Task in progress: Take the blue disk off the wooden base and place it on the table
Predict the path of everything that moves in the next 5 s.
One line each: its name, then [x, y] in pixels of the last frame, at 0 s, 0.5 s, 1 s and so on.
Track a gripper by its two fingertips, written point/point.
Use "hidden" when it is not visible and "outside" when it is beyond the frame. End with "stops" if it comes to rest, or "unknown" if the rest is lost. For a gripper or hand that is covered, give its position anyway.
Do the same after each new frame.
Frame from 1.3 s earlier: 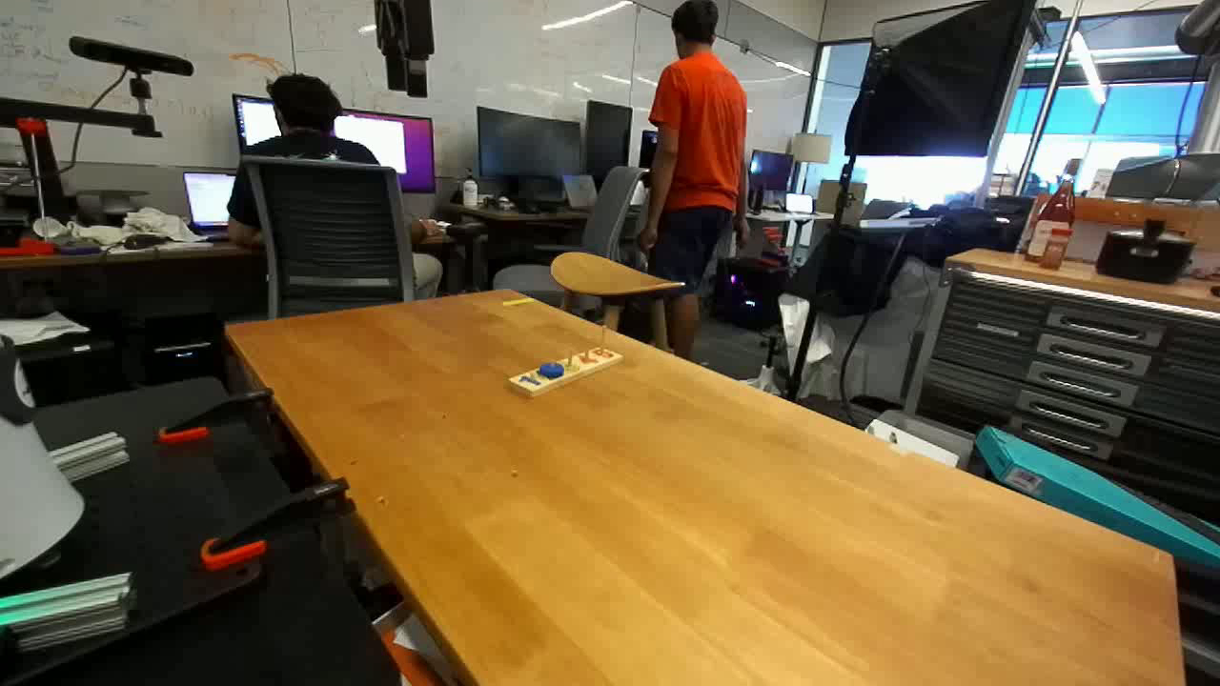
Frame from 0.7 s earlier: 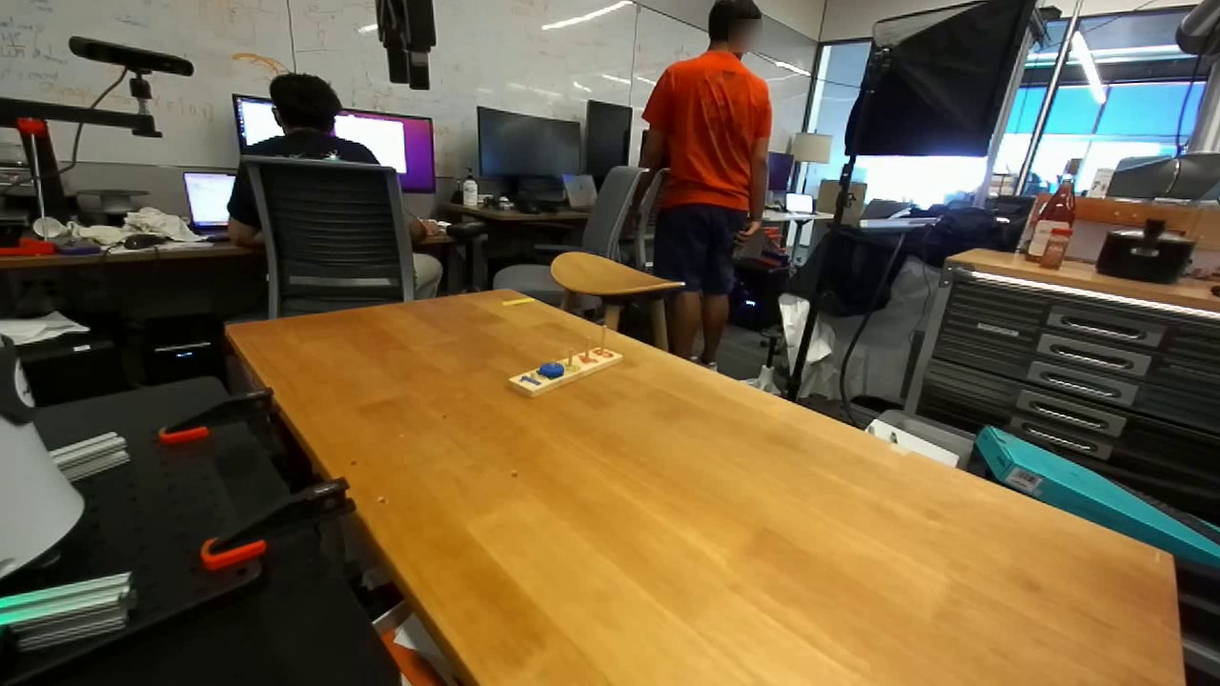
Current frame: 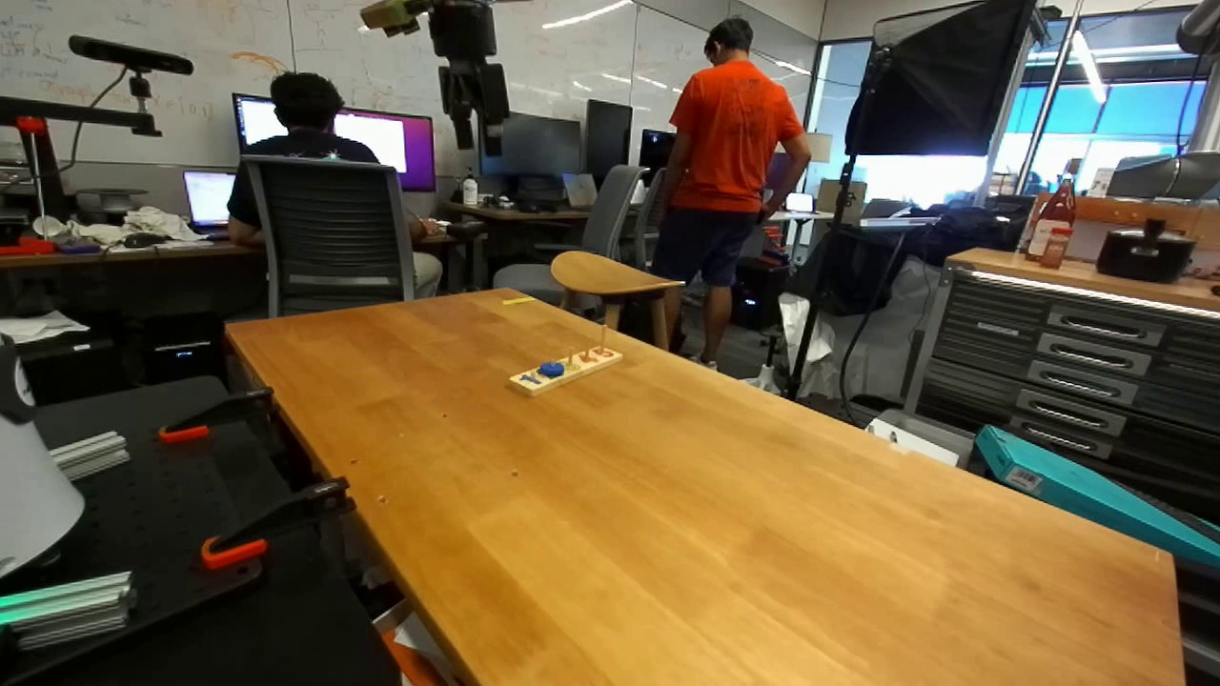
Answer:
blue disk: [551, 370] [551, 370] [551, 370] [551, 370] [551, 370] [551, 370] [551, 370] [553, 367] [576, 327] [614, 341] [656, 404]
gripper: [494, 155]/[467, 149] [550, 246]/[518, 238] [562, 310]/[531, 299] [564, 342]/[535, 328] [575, 356]/[547, 341] [574, 371]/[548, 355] [564, 373]/[544, 360] [564, 374]/[552, 367] [578, 332]/[567, 325] [657, 309]/[645, 303] [688, 402]/[676, 394]

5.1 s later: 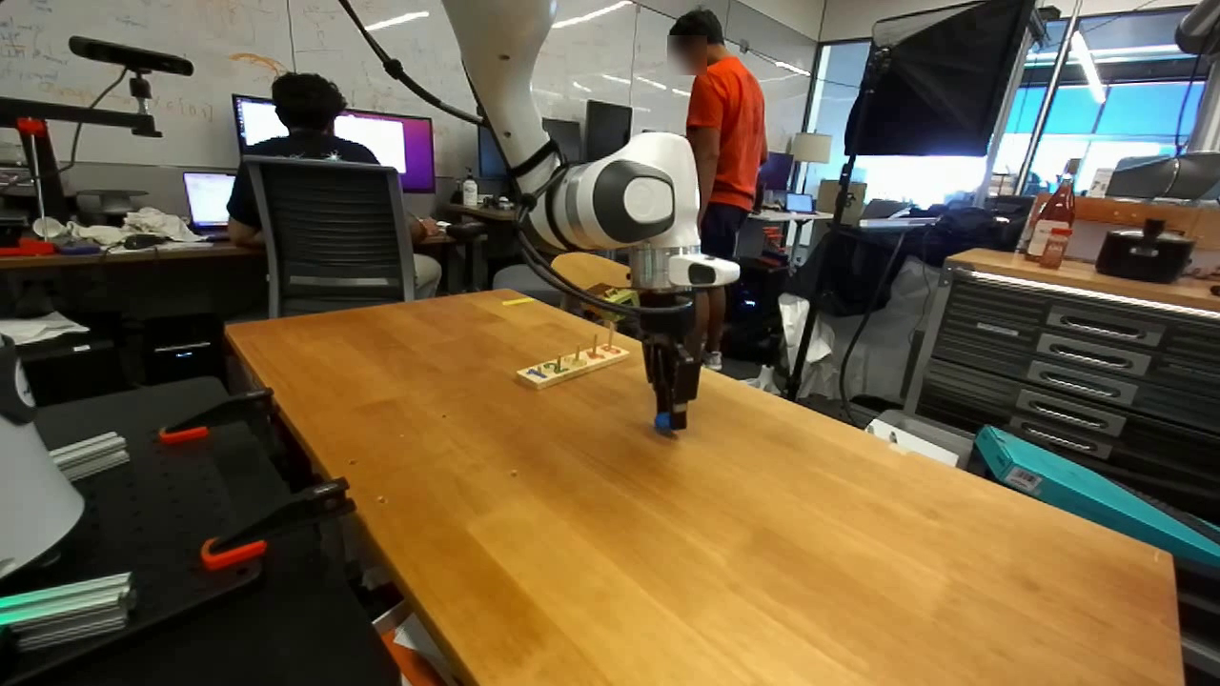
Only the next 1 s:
gripper: [679, 427]/[667, 417] [642, 401]/[624, 388] [580, 267]/[554, 255]

